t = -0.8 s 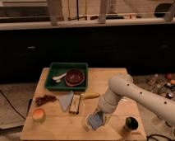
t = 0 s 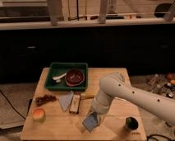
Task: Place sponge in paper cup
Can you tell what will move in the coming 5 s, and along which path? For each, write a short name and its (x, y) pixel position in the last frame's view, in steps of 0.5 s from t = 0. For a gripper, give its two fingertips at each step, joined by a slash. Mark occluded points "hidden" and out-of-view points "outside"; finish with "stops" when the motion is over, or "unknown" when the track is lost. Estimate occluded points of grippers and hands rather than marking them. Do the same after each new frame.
robot's right gripper: (94, 123)/(91, 120) (99, 126)/(84, 115) (101, 127)/(83, 113) (101, 126)/(83, 113) (102, 122)/(85, 108) (104, 118)/(87, 104) stops

